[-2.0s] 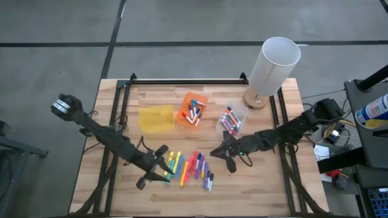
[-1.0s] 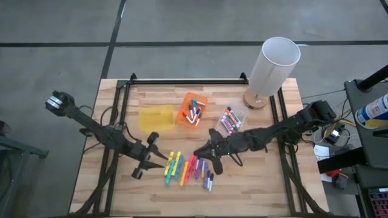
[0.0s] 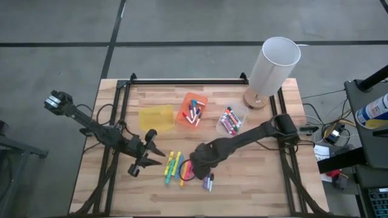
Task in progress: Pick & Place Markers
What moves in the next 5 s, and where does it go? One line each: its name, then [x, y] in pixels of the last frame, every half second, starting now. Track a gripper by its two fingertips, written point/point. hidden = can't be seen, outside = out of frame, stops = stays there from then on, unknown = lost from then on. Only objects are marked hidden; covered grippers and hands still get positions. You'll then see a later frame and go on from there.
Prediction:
violet highlighter: [206, 175] [206, 175] [206, 175] [207, 176] [207, 176] [207, 176] [207, 176] [207, 175] [202, 173] [198, 172] [189, 163]
robot's right gripper: [206, 168]/[209, 165] [205, 168]/[210, 164] [204, 167]/[210, 163] [206, 167]/[212, 163] [206, 166]/[210, 163] [209, 175]/[208, 170] [209, 171]/[206, 167] [212, 169]/[209, 166] [211, 169]/[208, 167] [208, 169]/[206, 167] [195, 161]/[195, 158]

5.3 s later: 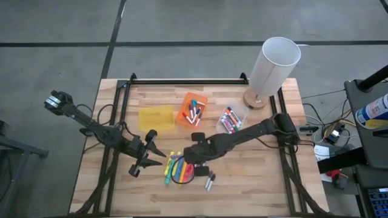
violet highlighter: [182, 157] [179, 159] [175, 156] [173, 154] [173, 154] [173, 152] [170, 133] [158, 117] hidden hidden hidden
robot's left gripper: [165, 157]/[162, 163] [168, 150]/[167, 157] [169, 151]/[167, 157] [169, 150]/[167, 157] [168, 152]/[168, 155] [168, 152]/[168, 154] [167, 133]/[168, 135] [158, 114]/[160, 116] [154, 109]/[155, 110] [154, 113]/[155, 115] [156, 116]/[158, 119]
robot's right gripper: [192, 157]/[192, 154] [189, 163]/[189, 160] [186, 159]/[186, 156] [184, 157]/[184, 154] [183, 157]/[183, 153] [183, 159]/[185, 151] [193, 162]/[195, 150] [195, 163]/[197, 152] stops

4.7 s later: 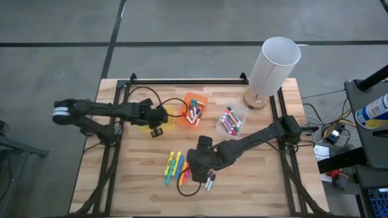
robot's left gripper: [156, 116]/[157, 118] [157, 114]/[158, 119] [161, 111]/[164, 116] [173, 129]/[173, 135] [167, 151]/[163, 157] stops
robot's right gripper: [192, 164]/[194, 154] [193, 164]/[195, 154] [193, 165]/[195, 155] [200, 166]/[198, 157] [202, 165]/[199, 156] [201, 163]/[198, 155] [205, 161]/[202, 153] [205, 162]/[203, 155] [205, 164]/[203, 159] [205, 166]/[205, 163] [204, 169]/[203, 166]

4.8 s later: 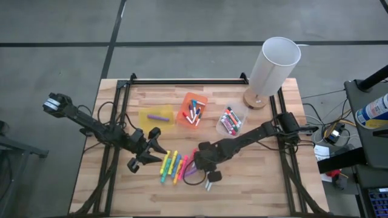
purple highlighter: [195, 170] [192, 168] [186, 157] [179, 149] [176, 146] [176, 145] [176, 146] [173, 129] [162, 117] [158, 121] [154, 123]
robot's left gripper: [166, 153]/[163, 159] [168, 153]/[165, 159] [173, 145]/[171, 152] [173, 143]/[172, 150] [173, 143]/[172, 149] [173, 143]/[172, 148] [173, 145]/[173, 147] [170, 129]/[171, 131] [162, 116]/[164, 118] [159, 116]/[160, 117] [158, 116]/[160, 117]
robot's right gripper: [204, 168]/[203, 165] [199, 169]/[198, 166] [193, 159]/[193, 157] [193, 151]/[193, 148] [190, 148]/[190, 145] [189, 147]/[190, 144] [186, 149]/[187, 143] [194, 150]/[196, 141] [195, 153]/[197, 144] stops

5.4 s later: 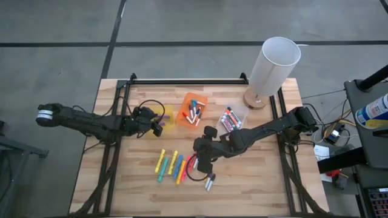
blue highlighter: [178, 167] [178, 167] [178, 167] [178, 167] [178, 167] [178, 167] [177, 166] [173, 165] [170, 165] stops
white marker with blue cap: [197, 160] [197, 160] [197, 160] hidden hidden hidden [208, 163] [208, 163] [209, 163] hidden hidden
robot's left gripper: [157, 114]/[161, 118] [159, 115]/[163, 118] [175, 132]/[175, 137] [167, 143]/[163, 150] [161, 151]/[156, 157] [161, 152]/[156, 158] [161, 152]/[156, 158] [161, 152]/[156, 158] [162, 152]/[157, 159] [169, 137]/[168, 144] [170, 136]/[169, 143]
robot's right gripper: [194, 154]/[196, 145] [195, 154]/[196, 145] [193, 157]/[192, 147] [192, 158]/[190, 149] [193, 162]/[191, 153] [194, 164]/[191, 156] [194, 165]/[192, 157] [193, 161]/[193, 159] [187, 159]/[187, 158] [192, 165]/[192, 164] [194, 167]/[194, 165]

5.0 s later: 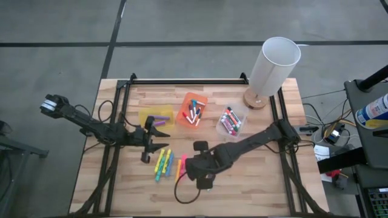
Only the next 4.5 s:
robot's right gripper: [194, 167]/[194, 165] [188, 158]/[189, 156] [182, 144]/[183, 143] [181, 141]/[181, 141] [188, 148]/[188, 142] [190, 141]/[191, 134] [188, 138]/[189, 132] [190, 134]/[192, 128] [192, 137]/[193, 132] [191, 141]/[192, 139]

